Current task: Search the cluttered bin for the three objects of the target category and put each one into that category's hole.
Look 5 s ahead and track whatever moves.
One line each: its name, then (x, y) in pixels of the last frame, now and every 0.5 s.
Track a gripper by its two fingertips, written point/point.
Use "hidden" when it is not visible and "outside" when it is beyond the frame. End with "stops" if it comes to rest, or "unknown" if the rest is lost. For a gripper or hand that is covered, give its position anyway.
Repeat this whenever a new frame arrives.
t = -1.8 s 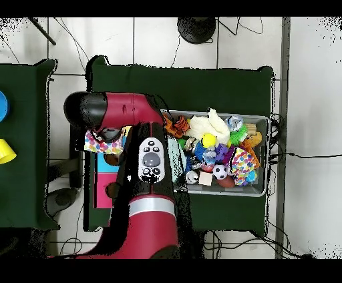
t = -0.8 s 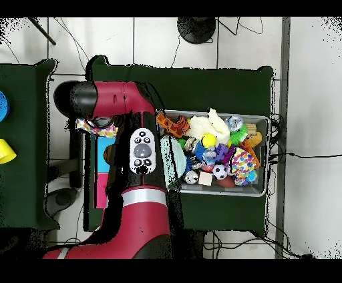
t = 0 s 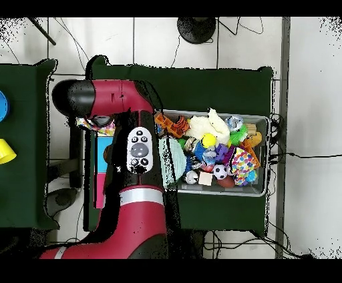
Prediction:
polka-dot cloth: (96, 123) (95, 119) (98, 114) hidden hidden hidden hidden hidden hidden hidden hidden
gripper: (107, 116)/(107, 116) (107, 115)/(107, 115) (114, 110)/(114, 110) (120, 112)/(120, 112) (120, 112)/(120, 112) (123, 113)/(123, 113) (125, 116)/(125, 116) (125, 118)/(125, 118) (123, 118)/(123, 118) (122, 117)/(122, 117) (122, 115)/(122, 115)

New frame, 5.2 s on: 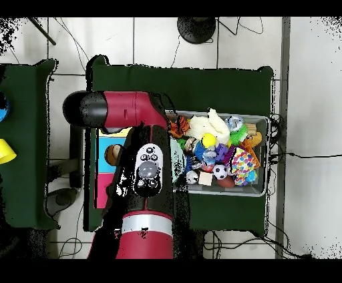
gripper: (122, 113)/(122, 113) (129, 110)/(129, 110) (152, 109)/(152, 109) (191, 106)/(191, 106) (223, 80)/(223, 80) (233, 55)/(233, 55) (242, 61)/(242, 61) (251, 73)/(251, 73) (244, 84)/(244, 84) (234, 95)/(234, 95) (235, 113)/(239, 108)

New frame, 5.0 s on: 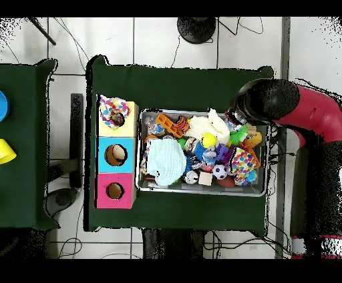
gripper: (235, 107)/(235, 107) (235, 120)/(243, 111) (231, 132)/(239, 122) (233, 136)/(239, 127) (233, 136)/(239, 127) (229, 136)/(235, 126) (229, 137)/(235, 127) (232, 136)/(238, 127) (235, 140)/(241, 130) (237, 148)/(243, 139) (243, 161)/(248, 152)

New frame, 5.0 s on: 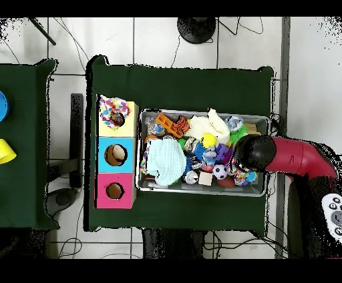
polka-dot cloth: (244, 166) (244, 166) (244, 167) (244, 169) (244, 170) (243, 167) (232, 158) (209, 146) (165, 131) (116, 107) (115, 87)
gripper: (243, 162)/(248, 153) (238, 168)/(243, 159) (233, 167)/(238, 159) (231, 166)/(235, 160) (234, 162)/(234, 162) (235, 156)/(235, 156) (228, 147)/(228, 147) (200, 132)/(200, 132) (156, 117)/(156, 117) (110, 92)/(110, 92) (105, 64)/(105, 64)

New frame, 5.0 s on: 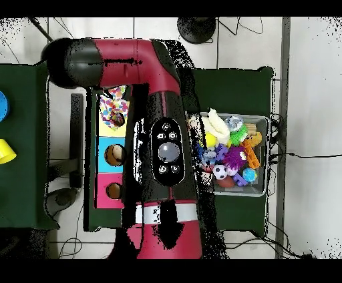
polka-dot cloth: (115, 85) (125, 83) (130, 86) (133, 93) (135, 103) (134, 106) (133, 104) (134, 108) (137, 119) (128, 118) (120, 116)
gripper: (107, 62)/(107, 62) (119, 62)/(119, 62) (125, 63)/(125, 63) (128, 68)/(128, 68) (131, 83)/(131, 83) (132, 85)/(132, 85) (131, 78)/(131, 78) (133, 88)/(133, 88) (134, 103)/(134, 103) (123, 102)/(123, 102) (114, 98)/(114, 98)

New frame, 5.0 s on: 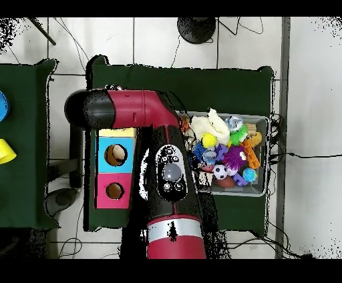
polka-dot cloth: (120, 116) (119, 120) (122, 121) (127, 123) (127, 123) (124, 126) (123, 127) (123, 125) (123, 122) stops
gripper: (115, 97)/(115, 97) (113, 101)/(113, 101) (119, 103)/(119, 103) (129, 104)/(129, 104) (130, 104)/(130, 104) (127, 107)/(127, 107) (124, 109)/(124, 109) (124, 107)/(124, 107) (122, 104)/(122, 104) stops

